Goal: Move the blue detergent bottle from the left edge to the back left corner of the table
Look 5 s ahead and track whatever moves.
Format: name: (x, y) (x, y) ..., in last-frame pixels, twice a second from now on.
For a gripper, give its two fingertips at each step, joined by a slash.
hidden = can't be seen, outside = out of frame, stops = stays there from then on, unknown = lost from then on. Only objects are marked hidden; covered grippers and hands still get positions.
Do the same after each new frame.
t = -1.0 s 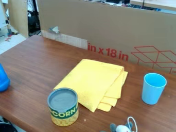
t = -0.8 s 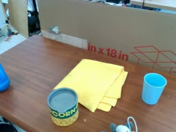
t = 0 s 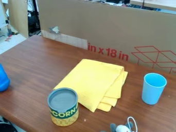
blue detergent bottle: (2, 77) (2, 77) (2, 77) (2, 77) (6, 56) (15, 34) (31, 35) (40, 43) (42, 43) stops
black robot gripper: outside outside outside outside outside outside (13, 21)/(21, 21) (27, 29)/(35, 30) (30, 29)/(40, 29) (16, 15)/(30, 18) (9, 19)/(23, 24)

